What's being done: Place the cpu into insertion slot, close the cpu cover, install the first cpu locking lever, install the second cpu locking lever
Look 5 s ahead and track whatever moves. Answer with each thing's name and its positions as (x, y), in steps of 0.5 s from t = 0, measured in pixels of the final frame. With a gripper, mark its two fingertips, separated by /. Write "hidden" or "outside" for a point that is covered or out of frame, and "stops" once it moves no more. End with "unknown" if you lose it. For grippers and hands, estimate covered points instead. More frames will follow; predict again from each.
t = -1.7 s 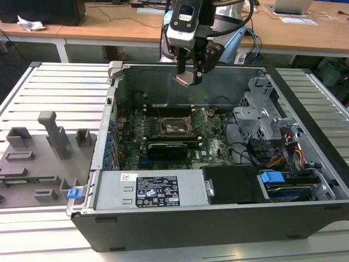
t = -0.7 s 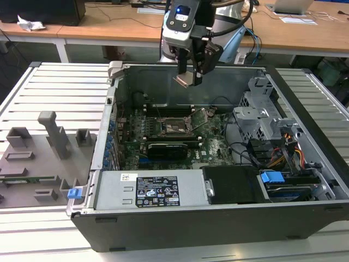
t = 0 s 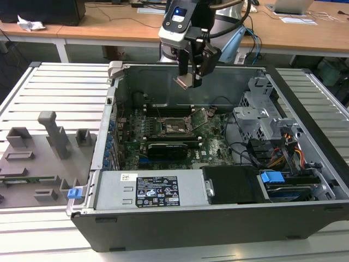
square silver CPU: (187, 81) (186, 82) (186, 83) (186, 83) (186, 83) (186, 84) (186, 86) (185, 88) (185, 90) stops
gripper: (196, 88)/(184, 78) (195, 89)/(184, 79) (195, 90)/(184, 79) (195, 90)/(184, 80) (195, 91)/(184, 80) (194, 91)/(185, 81) (194, 93)/(184, 83) (193, 95)/(184, 85) (193, 98)/(184, 87) (192, 100)/(185, 89) (192, 101)/(185, 90)

